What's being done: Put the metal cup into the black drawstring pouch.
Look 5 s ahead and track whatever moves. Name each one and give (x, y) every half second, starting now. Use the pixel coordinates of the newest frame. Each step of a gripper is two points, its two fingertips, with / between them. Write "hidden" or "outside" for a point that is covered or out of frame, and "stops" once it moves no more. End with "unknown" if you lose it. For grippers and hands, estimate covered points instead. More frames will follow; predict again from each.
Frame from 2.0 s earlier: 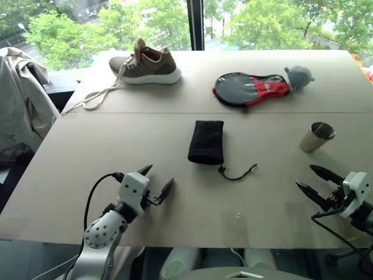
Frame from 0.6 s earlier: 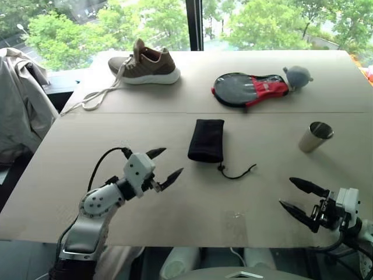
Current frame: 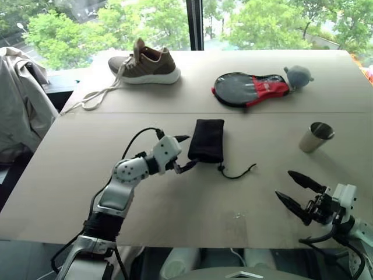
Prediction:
black drawstring pouch: (207, 141) (208, 137) (214, 132) (217, 125) (226, 118) (230, 121) (221, 96) (211, 97) (216, 106) (219, 101) (225, 96)
metal cup: (316, 137) (316, 137) (316, 138) (316, 139) (285, 106) (235, 125) (238, 130) (245, 113) (242, 114) (237, 122) (249, 105)
left gripper: (190, 136)/(199, 160) (197, 143)/(198, 145) (203, 131)/(204, 133) (207, 117)/(209, 119) (216, 108)/(218, 110) (221, 115)/(223, 118) (226, 117)/(228, 120) (221, 109)/(222, 112) (223, 99)/(224, 102) (228, 103)/(230, 106) (237, 111)/(238, 114)
right gripper: (288, 171)/(275, 191) (293, 168)/(277, 185) (303, 150)/(289, 161) (312, 140)/(304, 143) (279, 106)/(269, 109) (231, 130)/(223, 136) (237, 129)/(227, 136) (240, 115)/(231, 118) (236, 115)/(227, 118) (233, 123)/(223, 127) (245, 110)/(241, 114)

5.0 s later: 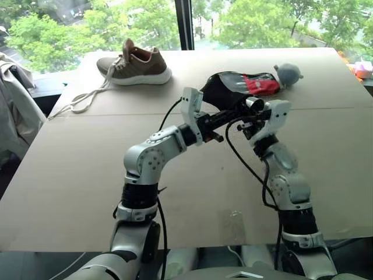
black drawstring pouch: (225, 96) (226, 105) (230, 110) (234, 114) (230, 118) (227, 120) (226, 120) (225, 120) (226, 119) (237, 111) (226, 106)
metal cup: (249, 105) (240, 112) hidden hidden (231, 119) hidden hidden hidden hidden hidden hidden
left gripper: (237, 111)/(238, 114) (237, 115)/(238, 118) (236, 115)/(238, 118) (233, 111)/(235, 114) (218, 105)/(219, 108) (216, 104)/(217, 107) (216, 104)/(217, 106) (216, 103)/(217, 106) (214, 102)/(217, 106) (207, 91)/(217, 100) (230, 70)/(240, 82)
right gripper: (245, 110)/(241, 114) (238, 117)/(230, 121) (236, 116)/(230, 120) (236, 116)/(230, 123) (239, 121)/(225, 135) (254, 121)/(242, 136) (250, 125)/(241, 134) (245, 128)/(240, 133) (255, 102)/(253, 106) (262, 26)/(258, 32) (247, 23)/(243, 30)

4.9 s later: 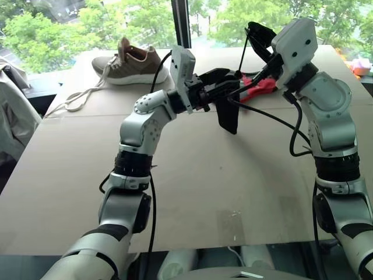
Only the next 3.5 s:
black drawstring pouch: (227, 105) (223, 112) (221, 113) (218, 110) (229, 104) (243, 96) (245, 96) (221, 128)
left gripper: (230, 70)/(240, 82) (230, 69)/(241, 80) (234, 73)/(239, 77) (230, 81)/(234, 86) (221, 88)/(227, 95) (212, 95)/(221, 104) (194, 106)/(205, 117) (161, 114)/(175, 123)
right gripper: (250, 22)/(246, 29) (237, 27)/(233, 33) (235, 27)/(231, 33) outside outside outside outside (296, 40)/(284, 50)

